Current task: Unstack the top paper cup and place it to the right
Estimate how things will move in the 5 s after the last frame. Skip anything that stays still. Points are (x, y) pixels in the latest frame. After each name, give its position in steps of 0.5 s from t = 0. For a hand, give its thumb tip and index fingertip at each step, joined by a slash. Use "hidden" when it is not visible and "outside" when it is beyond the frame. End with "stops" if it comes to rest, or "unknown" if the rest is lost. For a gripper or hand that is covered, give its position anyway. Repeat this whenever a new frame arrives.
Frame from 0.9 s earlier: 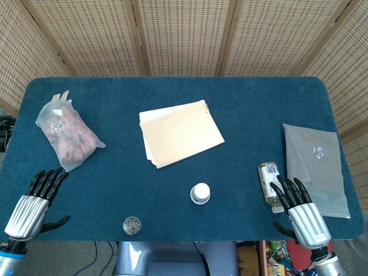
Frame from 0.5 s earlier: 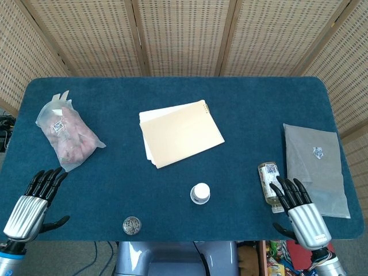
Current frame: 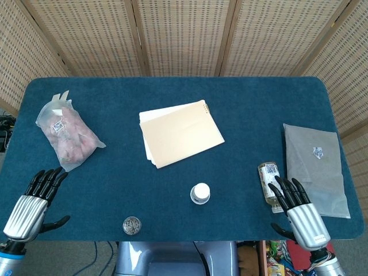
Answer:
right robot hand: (271, 224)/(269, 184) (241, 215)/(232, 178) (219, 210)/(206, 179) (205, 208)/(190, 181) (205, 202)/(194, 178) (204, 199)/(191, 179) (203, 197)/(191, 178) stops

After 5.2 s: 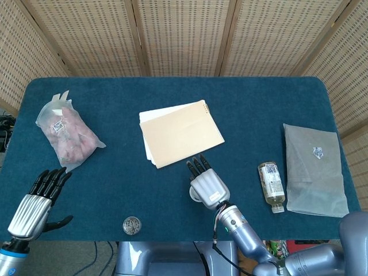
white paper cup: (200, 191) (202, 187) (210, 182) (213, 178) (217, 176) (228, 175) (240, 178) (250, 182) (251, 185) stops
white paper cup: (200, 192) (202, 188) (209, 183) stops
right robot hand: (202, 194)/(190, 178) (205, 190)/(192, 175) (213, 184)/(200, 168) (218, 178)/(204, 161) (221, 176)/(207, 159) (233, 176)/(219, 157) (247, 180)/(235, 159) (257, 186)/(250, 164) (260, 189)/(252, 159) (265, 195)/(258, 160) (270, 206)/(263, 168)

